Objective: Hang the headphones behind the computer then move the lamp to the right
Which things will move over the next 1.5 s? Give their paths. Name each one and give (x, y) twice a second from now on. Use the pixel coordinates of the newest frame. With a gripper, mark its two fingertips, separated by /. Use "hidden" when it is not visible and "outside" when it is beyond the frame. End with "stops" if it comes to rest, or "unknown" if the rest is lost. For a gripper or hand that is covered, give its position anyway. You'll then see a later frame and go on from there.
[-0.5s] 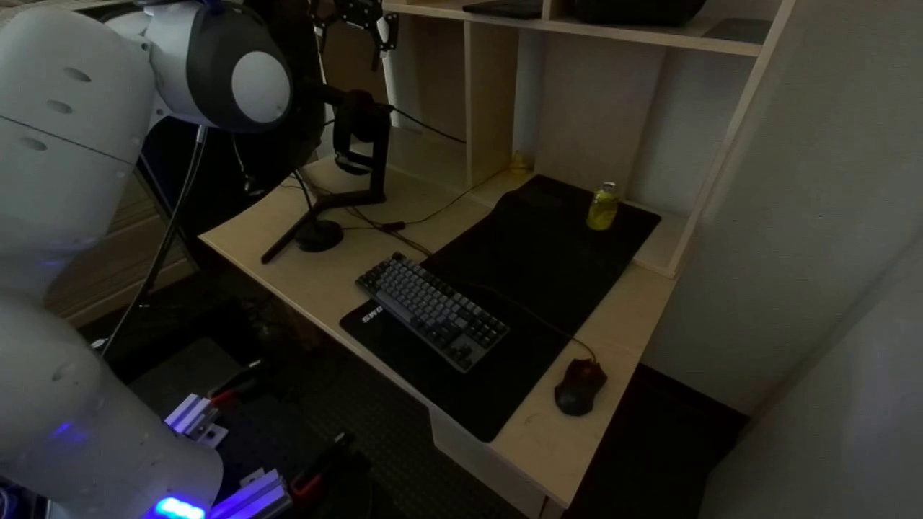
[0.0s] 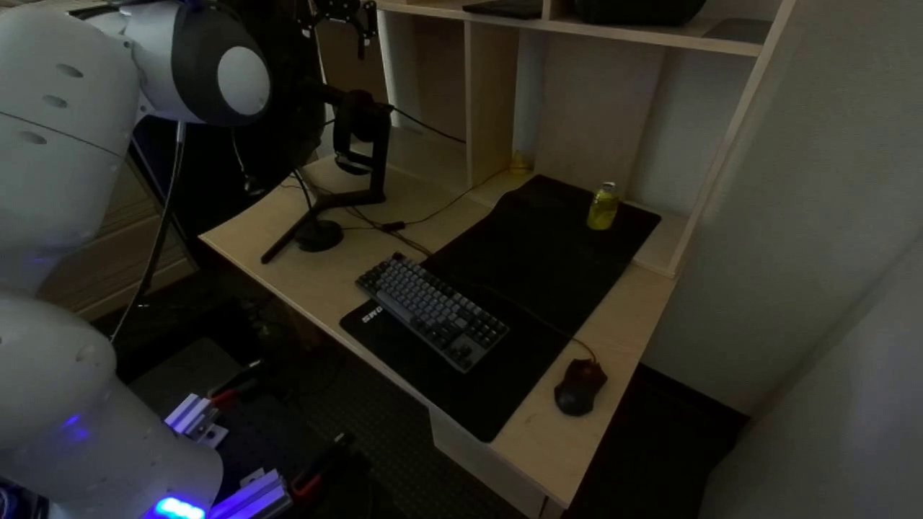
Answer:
gripper: (316, 54)/(360, 58) (284, 58)/(330, 63) (271, 76)/(317, 99) (268, 82)/(314, 106)

